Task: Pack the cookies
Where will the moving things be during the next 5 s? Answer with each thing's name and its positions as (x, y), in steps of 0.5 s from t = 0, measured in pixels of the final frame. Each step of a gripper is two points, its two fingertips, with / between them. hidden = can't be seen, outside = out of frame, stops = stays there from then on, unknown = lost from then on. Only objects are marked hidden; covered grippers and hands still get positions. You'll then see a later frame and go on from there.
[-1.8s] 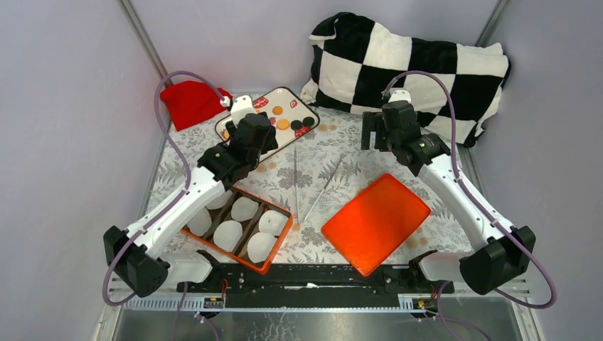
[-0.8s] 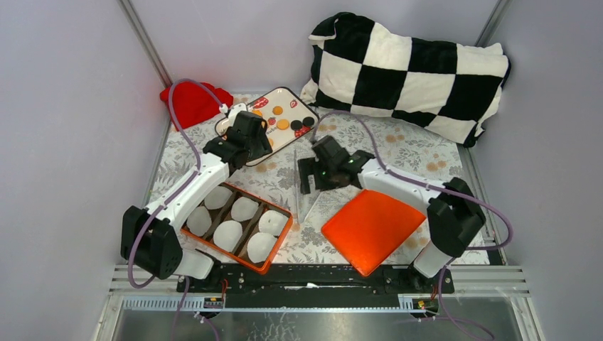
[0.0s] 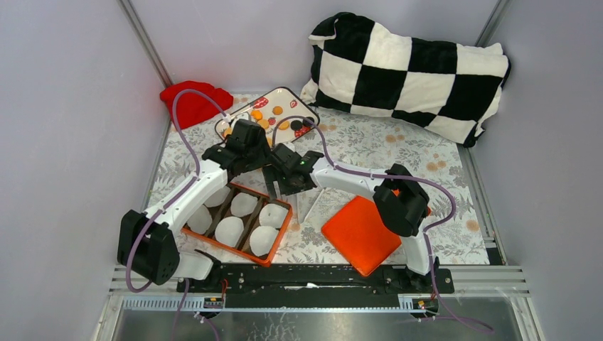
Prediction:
orange box with paper cups: (236, 219) (245, 212) (247, 209) stops
metal tongs: (310, 185) (311, 185) (312, 184) (312, 184) (313, 184) (317, 175) (339, 187) (343, 189) (343, 184) stops
robot's left gripper: (256, 163)/(272, 157) (258, 162)/(273, 156) (259, 165)/(273, 158) (256, 173)/(271, 167) (256, 175)/(271, 169) (256, 176)/(271, 169) (256, 174)/(271, 168) (258, 175)/(273, 169) stops
robot's right gripper: (274, 197)/(298, 190) (284, 188)/(307, 181) (292, 188)/(315, 177) (294, 160)/(316, 156) (300, 181)/(313, 178) (310, 175)/(310, 175) (322, 167)/(322, 167) (333, 193)/(333, 193) (327, 182)/(329, 181) (321, 181)/(342, 169) (342, 180)/(367, 173)

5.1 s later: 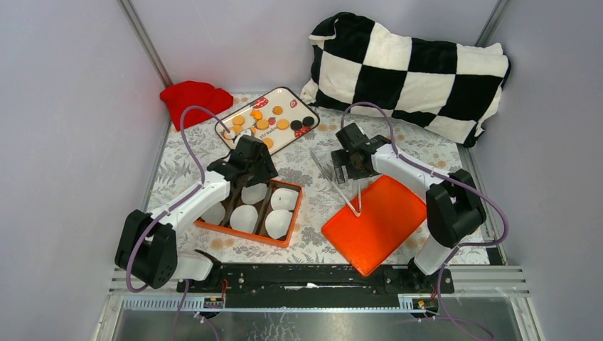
strawberry-print tray: (268, 126) (268, 126) (268, 126) (268, 126) (268, 126) (268, 126) (268, 126) (268, 126) (268, 126) (270, 129) (314, 156)
metal tongs: (344, 182) (344, 182) (344, 179) (342, 175) (336, 171) (343, 167) (347, 160) (349, 162) (350, 158) (350, 154) (356, 152)
round golden cookie: (230, 133) (230, 133) (230, 133) (230, 133) (230, 133) (230, 133) hidden (230, 133) (230, 133) (233, 135) (274, 153)
round golden cookie: (237, 130) (237, 130) (237, 130) (237, 130) (237, 130) (237, 130) hidden hidden (237, 130) (240, 132) (282, 151)
robot's left gripper: (260, 178)/(276, 172) (260, 177)/(276, 171) (260, 178)/(276, 172) (262, 183)/(277, 177) (261, 186)/(277, 180) (262, 181)/(278, 176) (280, 132)/(296, 126) (277, 144)/(292, 138) (284, 136)/(284, 136) (286, 141)/(286, 141) (332, 178)/(332, 178)
robot's right gripper: (344, 181)/(369, 175) (338, 196)/(362, 192) (337, 192)/(361, 187) (337, 184)/(360, 178) (331, 184)/(354, 177) (340, 178)/(349, 175) (344, 168)/(354, 165) (349, 173)/(360, 170) (348, 169)/(357, 166) (348, 163)/(358, 161) (352, 161)/(362, 159)

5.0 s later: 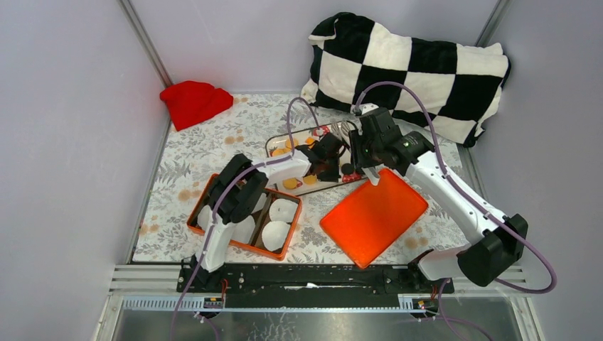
orange box with paper cups: (245, 217) (245, 217) (245, 217) (245, 217) (248, 200) (246, 174) stops
strawberry-print tray: (317, 158) (329, 165) stops
metal tongs: (356, 152) (358, 146) (355, 150) (351, 157) (351, 167) (346, 173) (339, 174) (339, 175) (339, 177) (334, 166) (339, 176)
orange lid: (374, 218) (387, 231) stops
round golden cookie: (285, 153) hidden (297, 154) stops
robot's left gripper: (335, 180)/(335, 180) (307, 175)/(307, 175) (237, 183)/(237, 183) (223, 191)/(223, 191) (234, 160)/(234, 160) (258, 139)/(258, 139) (255, 133)/(255, 133) (261, 157)/(261, 157) (257, 158)/(257, 158) (245, 152)/(245, 151) (245, 159)/(245, 159)
robot's right gripper: (352, 161)/(362, 159) (355, 158)/(364, 156) (351, 164)/(360, 162) (349, 170)/(357, 167) (350, 177)/(358, 174) (345, 183)/(353, 181) (338, 185)/(347, 181) (337, 187)/(350, 183) (336, 192)/(348, 188) (333, 173)/(343, 170) (339, 191)/(348, 188)

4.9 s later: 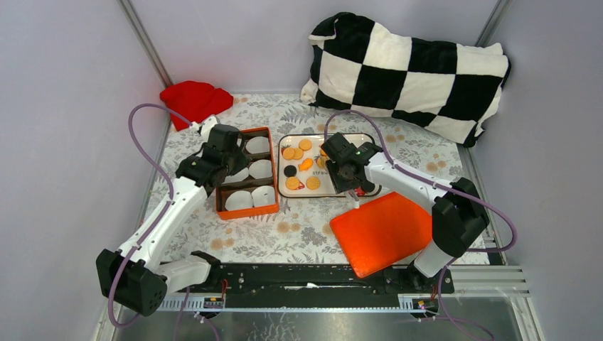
metal tongs: (339, 176) (335, 178) (337, 180) (329, 158) (296, 146) (278, 151) (273, 155) (276, 151) (306, 164) (307, 171) (305, 172)
round golden cookie: (322, 162) (320, 163) hidden hidden (269, 131) (260, 140) (255, 143) stops
robot's left gripper: (245, 159)/(245, 159) (245, 160)/(246, 160) (248, 168)/(248, 167) (239, 164)/(240, 164) (238, 165)/(238, 164) (233, 165)/(233, 165) (235, 169)/(236, 169) (237, 170)/(238, 170) (240, 170)/(241, 169) (241, 171)/(241, 171) (244, 175)/(244, 175)
robot's right gripper: (340, 191)/(349, 187) (332, 193)/(345, 188) (339, 193)/(349, 189) (330, 171)/(340, 167) (294, 153)/(304, 149) (277, 162)/(285, 157) (275, 166)/(284, 161) (277, 162)/(287, 156) (310, 175)/(321, 169) (309, 184)/(319, 178) (304, 183)/(314, 175)

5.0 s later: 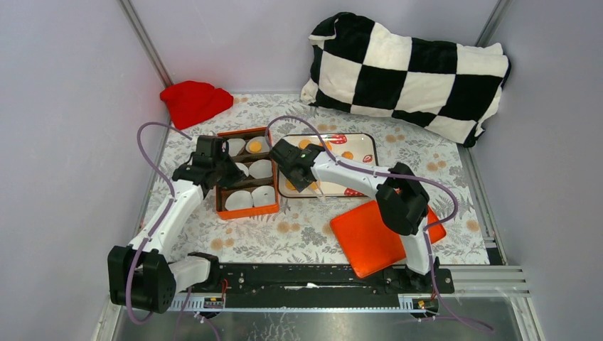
metal tongs: (304, 171) (304, 171) (303, 170) (299, 164) (283, 150) (259, 156) (249, 159) (252, 159) (282, 163) (306, 173) (308, 175)
robot's left gripper: (244, 175)/(245, 175) (246, 175)/(247, 175) (248, 178)/(248, 178) (247, 173)/(248, 173) (213, 142)/(213, 142) (214, 148)/(214, 148) (215, 152)/(215, 152) (216, 153)/(216, 152) (220, 156)/(220, 155) stops
robot's right gripper: (304, 184)/(314, 176) (311, 184)/(319, 176) (309, 182)/(317, 174) (306, 177)/(313, 169) (279, 154)/(288, 147) (254, 170)/(262, 163) (250, 167)/(258, 160) (250, 166)/(259, 158) (284, 168)/(295, 160) (312, 189)/(323, 182) (313, 189)/(324, 183)

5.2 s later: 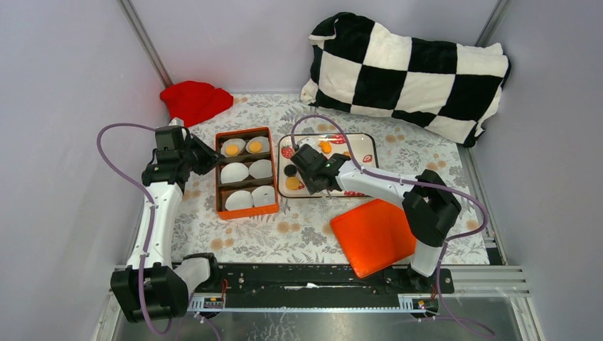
metal tongs: (309, 171) (303, 169) (301, 165) (297, 155) (294, 147) (302, 161) (304, 160) (304, 156) (299, 153) (286, 163) (276, 179)
round golden cookie: hidden hidden hidden hidden hidden hidden hidden hidden hidden (267, 145) (257, 163)
robot's right gripper: (314, 186)/(323, 181) (304, 186)/(314, 180) (303, 183)/(313, 178) (297, 170)/(306, 165) (288, 162)/(296, 157) (306, 179)/(313, 174) (307, 176)/(315, 171) (302, 173)/(313, 167) (304, 169)/(312, 165) (283, 176)/(291, 171) (280, 188)/(287, 182)

